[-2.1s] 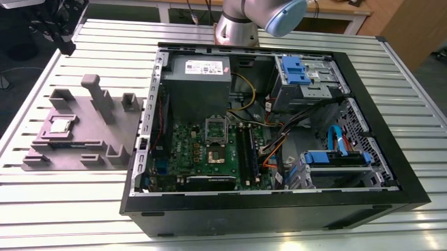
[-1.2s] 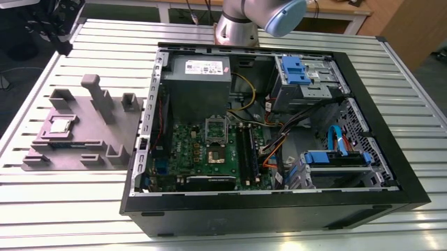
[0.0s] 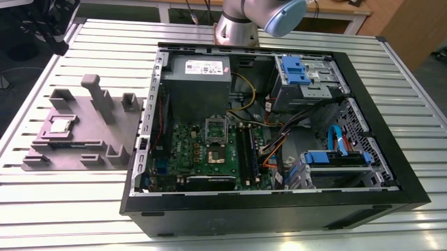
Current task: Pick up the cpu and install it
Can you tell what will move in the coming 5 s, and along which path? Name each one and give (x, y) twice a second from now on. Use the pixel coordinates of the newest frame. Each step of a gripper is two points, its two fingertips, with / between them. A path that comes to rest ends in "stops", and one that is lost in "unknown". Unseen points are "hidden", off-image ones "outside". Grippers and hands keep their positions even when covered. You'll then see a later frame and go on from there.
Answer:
gripper: (65, 58)/(65, 58) (63, 58)/(63, 58) (61, 58)/(61, 58) (59, 58)/(59, 58) (58, 58)/(58, 58) (56, 58)/(56, 58) (54, 58)/(54, 58) (53, 58)/(53, 58) (51, 58)/(51, 58) stops

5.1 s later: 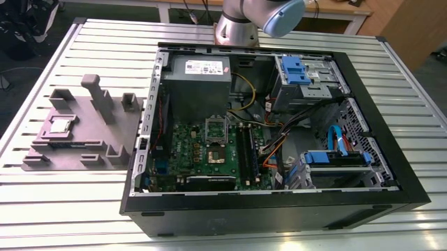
gripper: (47, 59)/(47, 59) (47, 59)/(47, 59) (47, 59)/(47, 59) (46, 59)/(46, 59) (44, 59)/(44, 59) (42, 59)/(42, 59) (40, 59)/(40, 59) (46, 59)/(34, 58) (50, 58)/(28, 57) stops

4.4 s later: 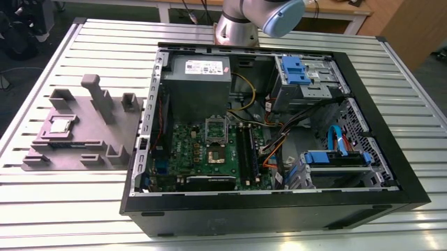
gripper: (50, 58)/(27, 57) (49, 57)/(26, 56) (49, 57)/(25, 57) (49, 57)/(25, 57) (49, 57)/(25, 57) (46, 57)/(23, 57) (42, 57)/(19, 57) (39, 58)/(16, 57) (35, 58)/(12, 57) (33, 58)/(10, 58) (29, 59)/(12, 58)

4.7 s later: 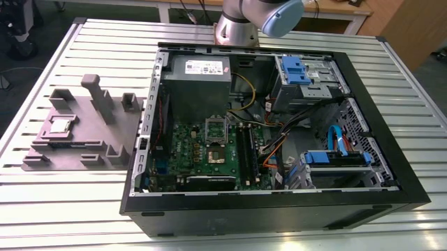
gripper: (32, 58)/(11, 58) (26, 59)/(15, 58) (18, 59)/(18, 59) (17, 59)/(16, 59) (16, 59)/(16, 59) (17, 60)/(17, 60) (18, 61)/(18, 61) (18, 61)/(18, 61) (18, 61)/(18, 61) stops

